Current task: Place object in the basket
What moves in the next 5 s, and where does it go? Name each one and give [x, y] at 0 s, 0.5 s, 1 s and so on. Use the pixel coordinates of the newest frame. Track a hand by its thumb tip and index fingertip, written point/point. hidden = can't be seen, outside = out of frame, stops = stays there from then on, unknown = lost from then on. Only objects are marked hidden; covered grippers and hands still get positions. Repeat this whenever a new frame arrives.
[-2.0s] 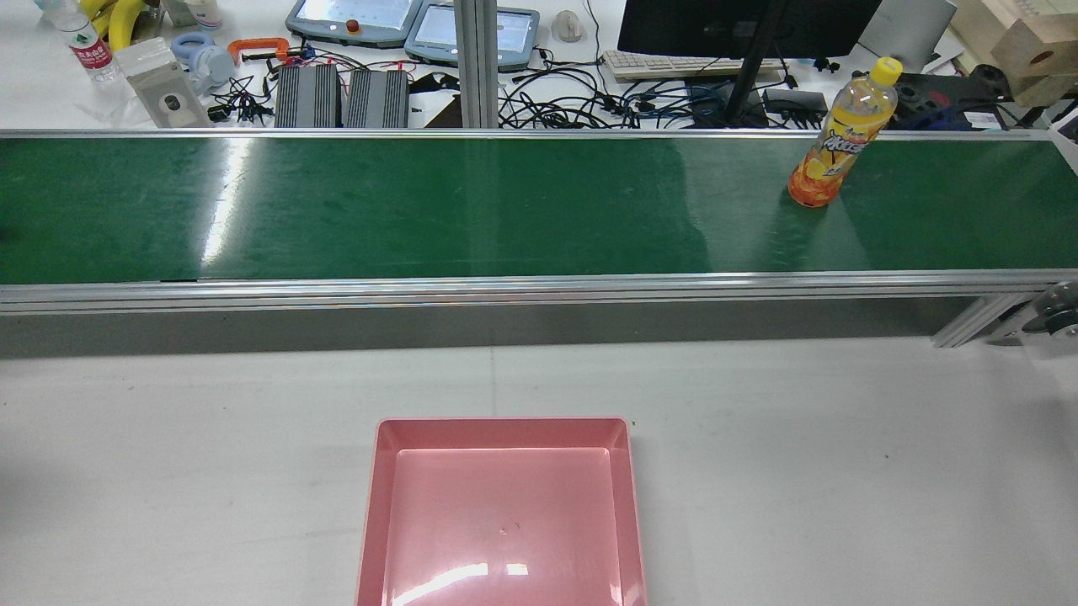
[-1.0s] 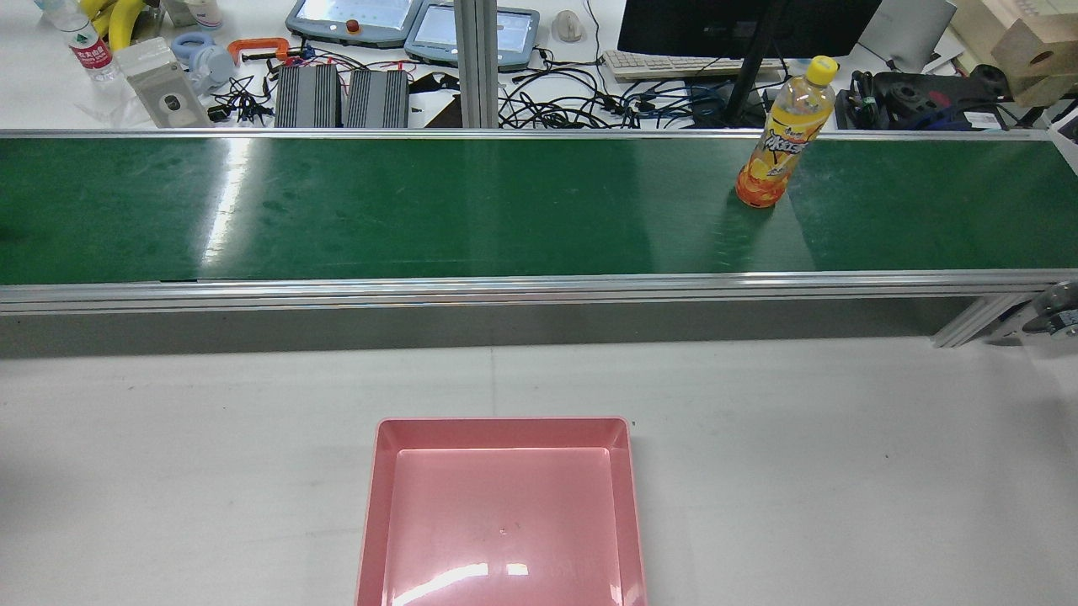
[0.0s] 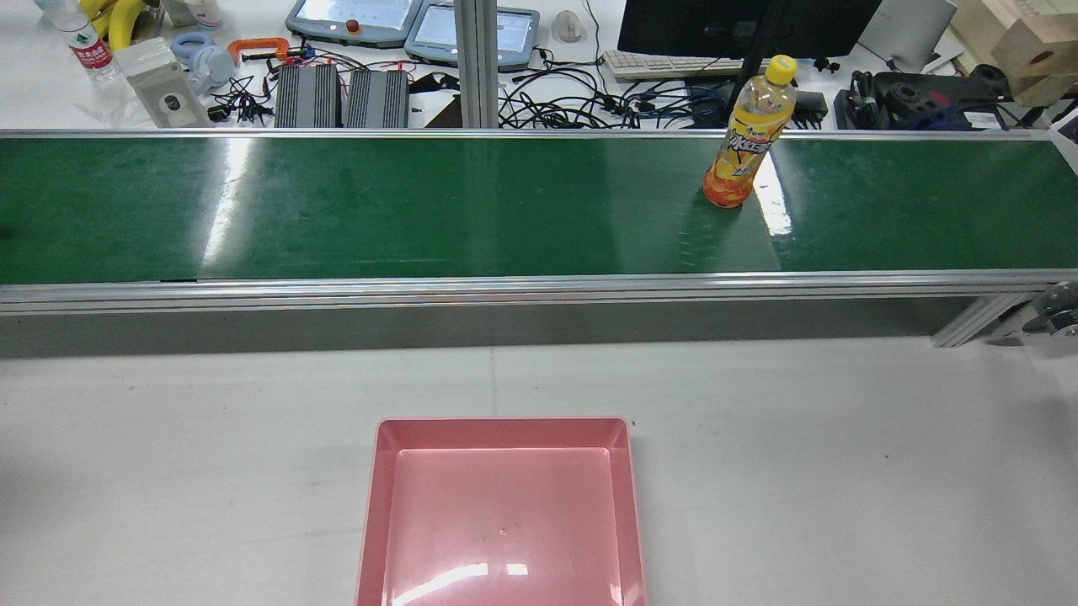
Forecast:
orange drink bottle with yellow cap: [751, 135] [723, 134] [700, 133] [677, 133] [658, 133] [631, 132] [603, 132] [575, 131] [547, 131] [524, 131] [497, 131]

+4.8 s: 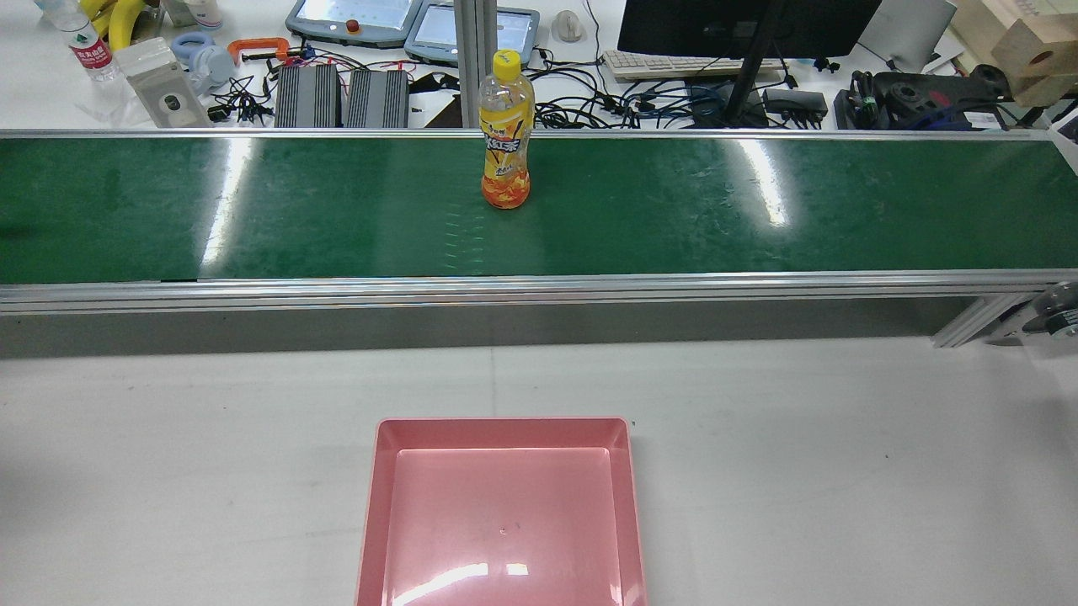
orange drink bottle with yellow cap: [505, 131] [478, 131] [444, 131] [414, 131] [393, 131] [363, 131] [333, 131] [303, 131] [272, 130] [241, 130] [217, 130]
five-fingered robot hand: outside outside outside outside outside outside [83, 118]/[111, 3] [95, 123]/[122, 10] [117, 133]/[141, 22] [139, 142]/[160, 34] [156, 144]/[174, 36]

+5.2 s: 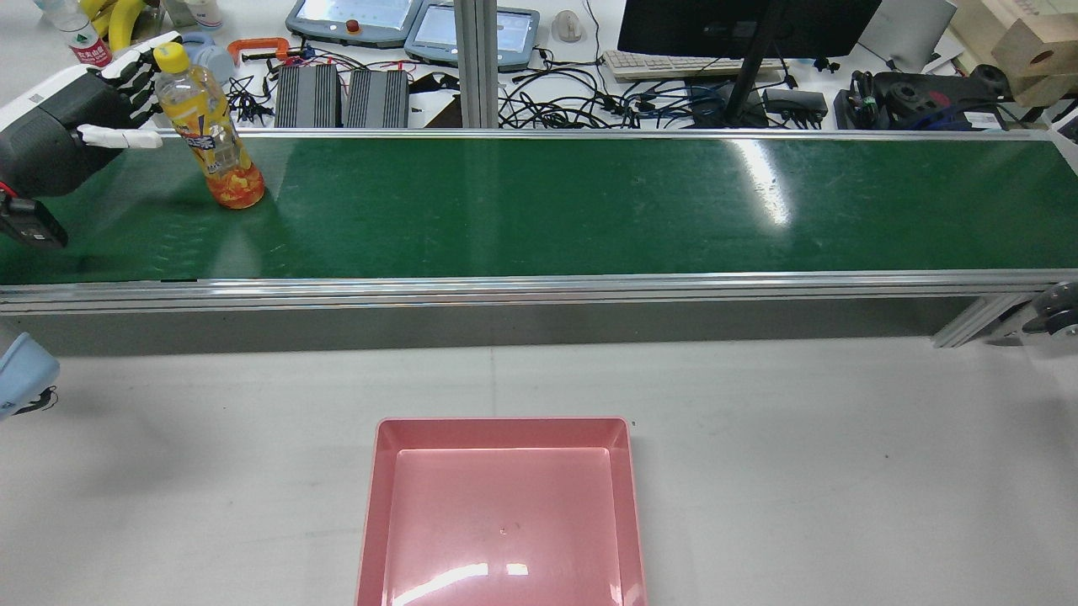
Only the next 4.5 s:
orange drink bottle with yellow cap: [209, 130] [179, 128] [157, 125] [148, 123] [163, 117] [285, 212] [405, 306] [498, 387] [558, 470] [567, 503]
five-fingered robot hand: [162, 141]/[179, 34] [175, 130]/[195, 35] [185, 119]/[204, 46] [182, 116]/[187, 74] [199, 111]/[211, 67] [320, 215]/[340, 169] [440, 319]/[468, 270] [524, 415]/[579, 337] [534, 477]/[595, 344] [502, 494]/[569, 350]

